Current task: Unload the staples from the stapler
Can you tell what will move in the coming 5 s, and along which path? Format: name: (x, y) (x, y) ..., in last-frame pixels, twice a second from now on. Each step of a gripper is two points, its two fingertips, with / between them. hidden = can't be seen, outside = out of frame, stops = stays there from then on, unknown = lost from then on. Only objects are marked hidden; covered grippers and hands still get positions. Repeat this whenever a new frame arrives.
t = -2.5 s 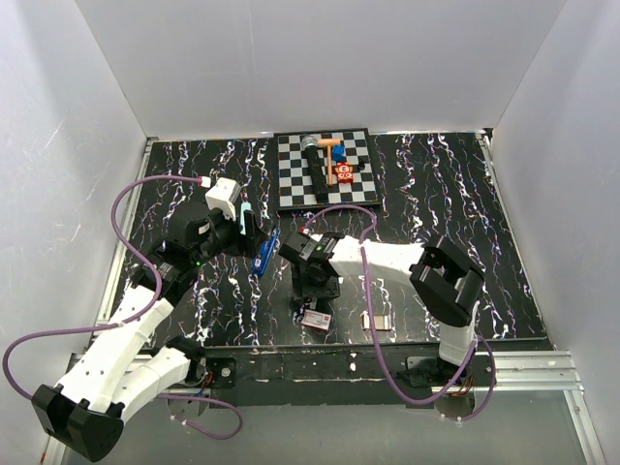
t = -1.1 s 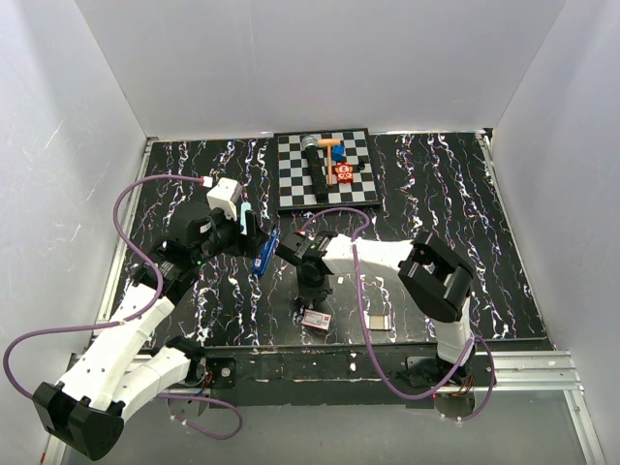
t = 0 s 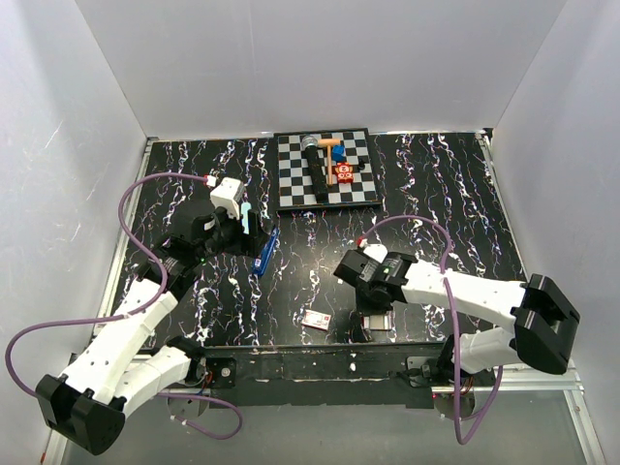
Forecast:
robot's right gripper: (364, 312)/(369, 312) (372, 316)/(377, 317) (372, 317)/(377, 318) (372, 320)/(376, 321) (373, 322)/(378, 323) (372, 323)/(379, 323) (370, 322)/(382, 323) (379, 312)/(390, 313) (390, 313)/(390, 313) (381, 317)/(381, 317) (379, 317)/(379, 317)

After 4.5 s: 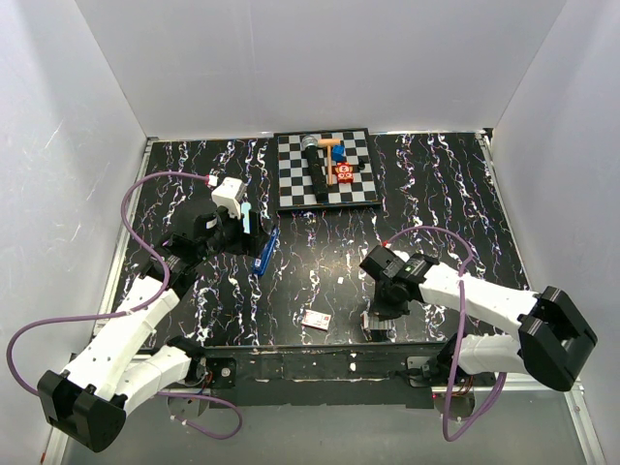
robot's right gripper: (380, 317)/(380, 317) (380, 317)/(380, 317) (382, 320)/(382, 320) (381, 321)/(381, 321) (381, 322)/(381, 322) (379, 322)/(383, 322) (377, 322)/(384, 323) (377, 322)/(385, 323) (377, 319)/(383, 319) (374, 300)/(377, 301) (344, 283)/(364, 283)

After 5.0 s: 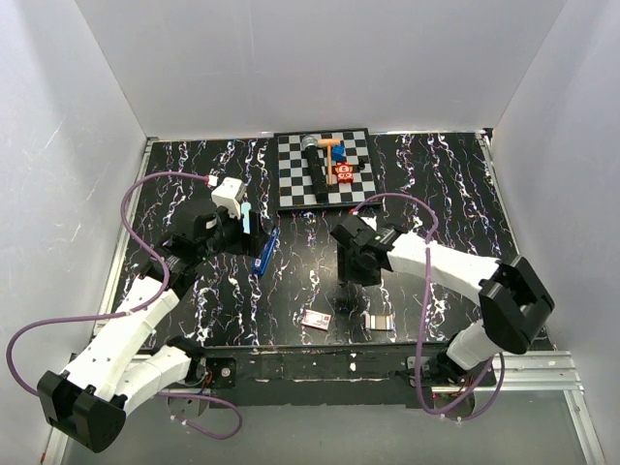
short silver staple piece: hidden (340, 280) (340, 280) (340, 280) hidden hidden hidden hidden hidden hidden (382, 318)
robot's right gripper: (342, 283)/(362, 284) (328, 276)/(348, 279) (329, 278)/(348, 282) (335, 278)/(346, 281) (339, 279)/(342, 280) (352, 280)/(355, 281) (377, 301)/(381, 302) (382, 313)/(386, 314) stops

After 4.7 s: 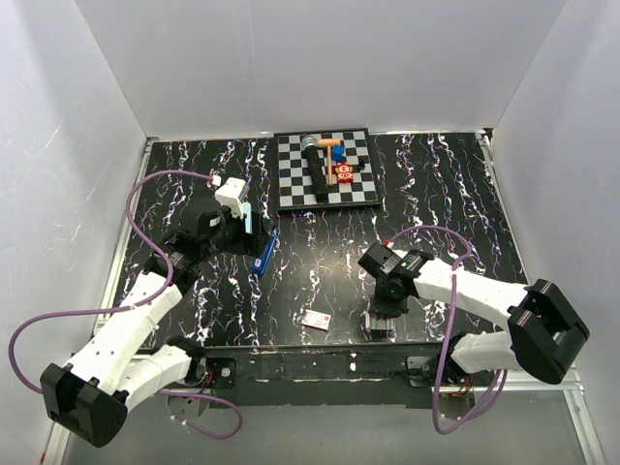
small cardboard staple tray: (380, 323) (380, 323) (380, 323) (380, 323) (380, 323) (380, 323) (380, 323) (380, 323) (377, 323) (365, 325) (353, 326)
silver staple strip: (381, 323) (381, 323) (381, 323) (381, 323) (381, 323) (381, 323) (381, 323) (381, 323) (378, 323) (367, 325) (355, 326)
short silver staple piece: hidden (382, 318) (382, 319) (382, 319) (382, 319) (382, 319) (382, 319) (382, 319) (379, 319) (368, 322) (356, 323)
robot's left gripper: (248, 230)/(271, 237) (248, 231)/(271, 237) (249, 231)/(271, 237) (254, 233)/(275, 241) (276, 258)/(286, 261) (282, 277)/(282, 277) (285, 300)/(285, 300) (287, 308)/(287, 308) (289, 311)/(289, 311) (292, 314)/(292, 314) (299, 320)/(299, 320)
robot's right gripper: (380, 316)/(383, 316) (378, 316)/(385, 317) (378, 313)/(388, 315) (389, 316)/(399, 317) (391, 319)/(400, 320) (389, 317)/(397, 319) (391, 320)/(397, 321) (391, 322)/(393, 323) (389, 322)/(389, 322) (376, 326)/(376, 326) (363, 325)/(363, 325)

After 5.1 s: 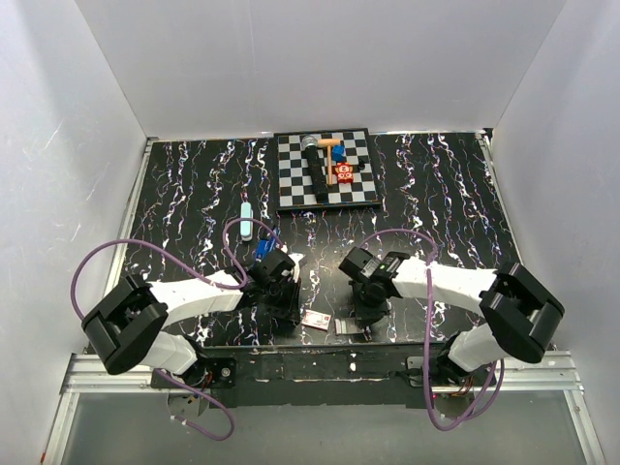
small cardboard staple tray: (350, 326) (344, 325) (344, 324) (345, 321) (346, 318) (345, 316) (344, 316) (341, 319) (337, 320) stops
silver staple strip: (352, 326) (346, 325) (346, 323) (346, 320) (347, 318) (346, 316) (345, 316) (343, 319) hidden hidden hidden
short silver staple piece: (353, 324) (347, 322) (347, 320) (347, 317) (348, 315) (347, 313) (346, 313) (344, 316) hidden hidden hidden
robot's left gripper: (300, 320)/(300, 320) (304, 322)/(304, 322) (307, 324)/(307, 324) (309, 325)/(309, 325) stops
robot's right gripper: (361, 325)/(361, 325) (355, 323)/(355, 323) (354, 320)/(354, 320) (357, 316)/(357, 316) (356, 317)/(356, 317) (355, 316)/(355, 316) (355, 315)/(355, 315) (353, 318)/(353, 318) (348, 319)/(348, 319) (344, 318)/(345, 318) (341, 311)/(350, 311)

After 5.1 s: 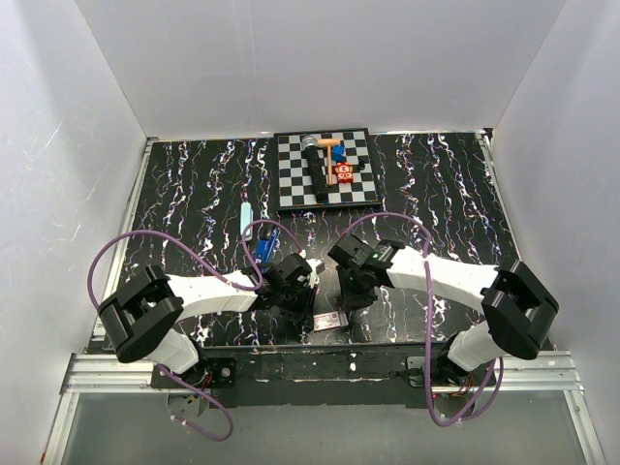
robot's left gripper: (313, 326)/(313, 326) (314, 326)/(314, 326) (314, 326)/(314, 326) (314, 326)/(314, 326) (313, 326)/(313, 326) (304, 321)/(305, 322) (285, 284)/(302, 290) (264, 257)/(297, 269) (258, 230)/(294, 244) (251, 204)/(290, 220) (248, 201)/(288, 216)
robot's right gripper: (344, 309)/(351, 308) (349, 313)/(349, 313) (346, 319)/(346, 319) (341, 320)/(341, 320) (340, 321)/(340, 321) (350, 307)/(351, 307) (352, 287)/(365, 286) (361, 269)/(390, 265) (371, 247)/(406, 241) (371, 233)/(407, 224) (371, 229)/(408, 220)

